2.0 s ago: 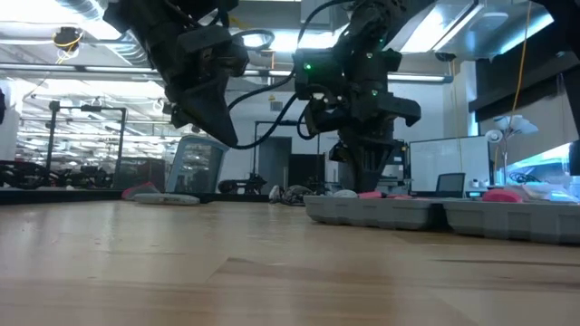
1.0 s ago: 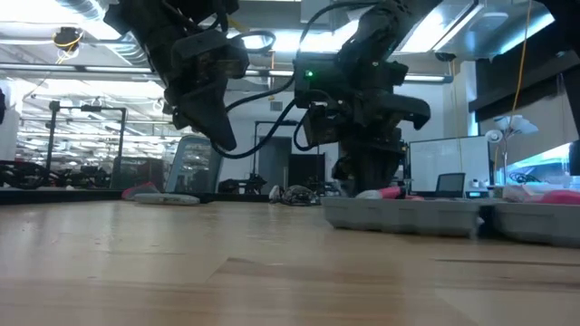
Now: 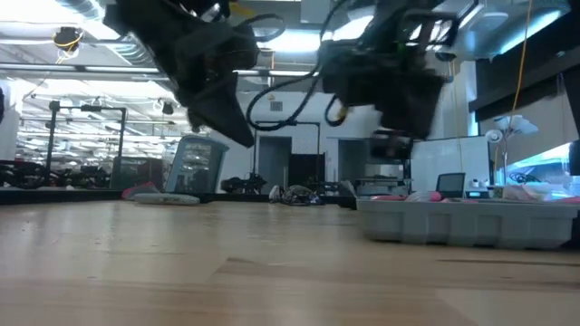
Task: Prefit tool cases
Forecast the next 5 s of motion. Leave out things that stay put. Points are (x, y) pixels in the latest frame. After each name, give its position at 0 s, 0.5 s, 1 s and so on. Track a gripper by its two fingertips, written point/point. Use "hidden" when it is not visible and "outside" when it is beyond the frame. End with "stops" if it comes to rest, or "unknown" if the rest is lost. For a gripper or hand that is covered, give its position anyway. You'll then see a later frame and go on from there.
gray tool case: (469, 220) (469, 220) (469, 220) (472, 222) (475, 224) (476, 224) (477, 225) (479, 225) (480, 226) (482, 226) (492, 225)
robot's left gripper: (248, 144)/(248, 144) (283, 166)/(283, 166) (317, 183)/(317, 183) (354, 203)/(354, 202) (342, 198)/(342, 198) (352, 161)/(352, 161) (374, 209)/(374, 209) (382, 204)/(382, 204) (382, 204)/(382, 204) (384, 202)/(384, 202) (346, 187)/(346, 187)
robot's right gripper: (423, 137)/(423, 137) (387, 126)/(390, 136) (433, 176)/(447, 202) (421, 181)/(434, 204) (429, 172)/(442, 200) (473, 134)/(480, 171) (462, 174)/(477, 203) (464, 164)/(481, 199) (462, 169)/(482, 206) (444, 167)/(465, 200) (400, 87)/(413, 122)

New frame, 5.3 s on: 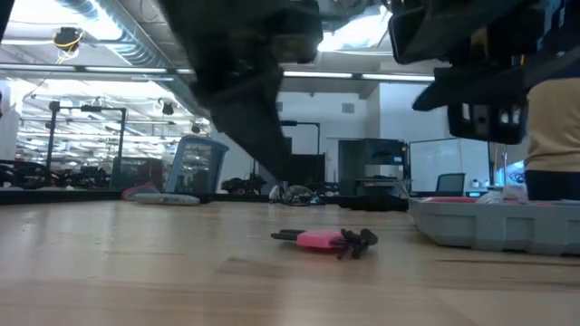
gray tool case: (498, 224) (498, 224) (498, 224) (497, 223) (489, 222) (450, 219) (411, 215) (393, 213) (383, 214) stops
hex key set in pink holder: (326, 241) (326, 241) (326, 241) (326, 241) (325, 241) (321, 242) (317, 242) (315, 243) (314, 244) (316, 245) (319, 245)
robot's left gripper: (286, 174)/(286, 174) (217, 208)/(217, 208) (188, 200)/(188, 200) (218, 192)/(218, 192) (191, 198)/(191, 198) (165, 168)/(165, 168) (174, 158)/(174, 158) (167, 169)/(167, 169) (169, 159)/(169, 159) (170, 130)/(170, 130) (178, 97)/(178, 96)
robot's right gripper: (413, 72)/(421, 111) (470, 10)/(426, 103) outside outside (553, 214)/(553, 214) (378, 199)/(378, 199) (414, 179)/(414, 179) (410, 218)/(410, 218) (396, 192)/(396, 192) (364, 170)/(364, 170) (363, 64)/(363, 69)

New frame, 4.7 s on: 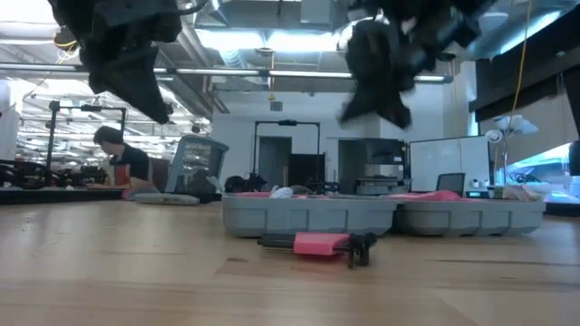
gray tool case: (383, 213) (383, 213) (383, 213) (383, 213) (383, 213) (382, 213) (379, 213) (377, 213) (371, 213) (368, 213) (366, 213)
hex key set in pink holder: (319, 245) (319, 245) (319, 245) (319, 245) (319, 245) (321, 246) (319, 246) (314, 246) (306, 247) (310, 247) (315, 247)
robot's left gripper: (166, 121)/(166, 121) (216, 78)/(212, 71) (276, 84)/(249, 56) (271, 173)/(239, 151) (327, 205)/(304, 198) (322, 230)/(295, 229) (322, 244)/(302, 257) (302, 262)/(280, 282) (304, 244)/(276, 265) (307, 252)/(297, 258) (305, 248)/(299, 251)
robot's right gripper: (347, 134)/(347, 134) (447, 58)/(440, 78) outside outside outside outside outside outside outside/(578, 95) (576, 78)/(573, 96) (567, 78)/(566, 95)

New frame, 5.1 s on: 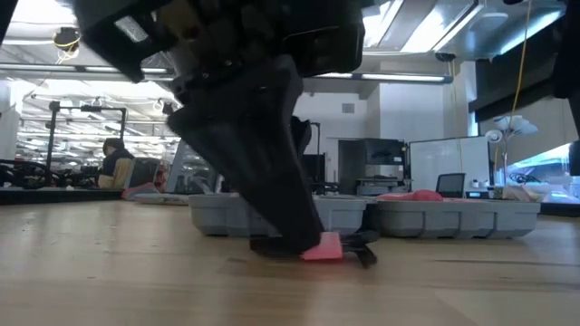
hex key set in pink holder: (315, 247) (324, 246) (325, 244) (293, 244) (239, 244) (144, 239) (125, 237) (124, 237) (122, 236) stops
robot's left gripper: (307, 243)/(302, 244) (330, 221)/(331, 219) (348, 158)/(349, 157) (337, 228)/(337, 228) (220, 259)/(220, 259) (107, 263)/(107, 263) (190, 194)/(190, 194) (179, 198)/(179, 198) (178, 266)/(178, 266) (181, 141)/(181, 141) (145, 265)/(145, 265)
robot's right gripper: (567, 77)/(566, 95) (560, 77)/(560, 95) (547, 76)/(549, 93) (541, 79)/(545, 95) (531, 79)/(537, 95) (517, 78)/(525, 93) (509, 76)/(518, 91) (507, 76)/(516, 91) (511, 76)/(520, 92) (501, 75)/(511, 90) (493, 79)/(505, 92)

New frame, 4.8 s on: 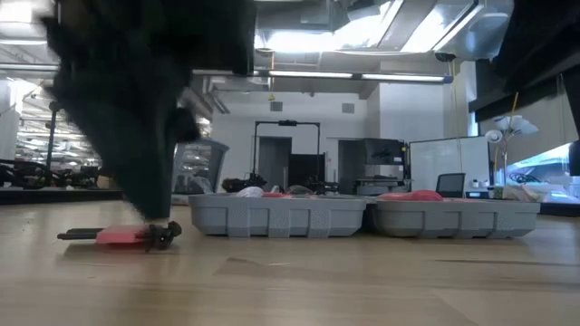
hex key set in pink holder: (121, 235) (112, 234) (94, 237) (41, 249) (41, 249) (43, 249) (48, 248) (35, 252) (22, 255) stops
robot's left gripper: (162, 209)/(162, 209) (154, 220)/(154, 220) (177, 238)/(177, 238) (223, 171)/(223, 171) (92, 191)/(92, 191) (80, 231)/(80, 231) (83, 201)/(83, 201) (116, 261)/(116, 261) (147, 132)/(147, 132) outside outside
robot's right gripper: (498, 77)/(509, 91) (489, 81)/(502, 94) (488, 80)/(500, 93) (495, 85)/(506, 97) (490, 84)/(503, 96) (489, 84)/(501, 95) (487, 84)/(500, 95) (489, 90)/(502, 100) (484, 77)/(492, 96) (360, 73)/(360, 79) (191, 85)/(191, 85)

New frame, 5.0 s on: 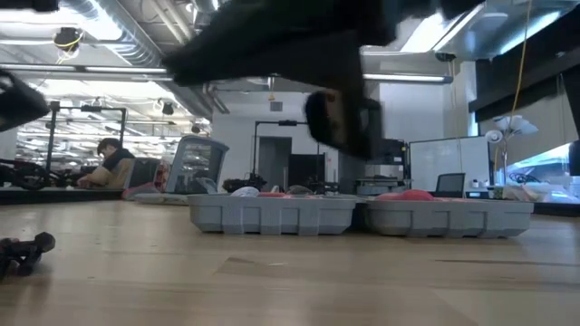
gray tool case: (361, 213) (361, 213) (354, 212) (347, 211) (331, 208) stops
hex key set in pink holder: (22, 255) (31, 254) (33, 254) (36, 255) (161, 239) (253, 229) (260, 228) (265, 228) (269, 228) (276, 228) (294, 228)
robot's left gripper: outside outside outside outside (125, 264)/(125, 264) (222, 239)/(222, 239) (235, 233)/(235, 233) (234, 232)/(234, 232) (234, 230)/(234, 230) (231, 233)/(231, 233) (233, 238)/(233, 238)
robot's right gripper: (191, 85)/(191, 85) (141, 102)/(141, 102) (135, 148)/(135, 148) (97, 192)/(97, 192) (246, 189)/(246, 189) (298, 184)/(298, 184) (299, 203)/(299, 203) (310, 207)/(310, 207) (306, 238)/(306, 238) (302, 170)/(302, 170) (323, 251)/(323, 251)

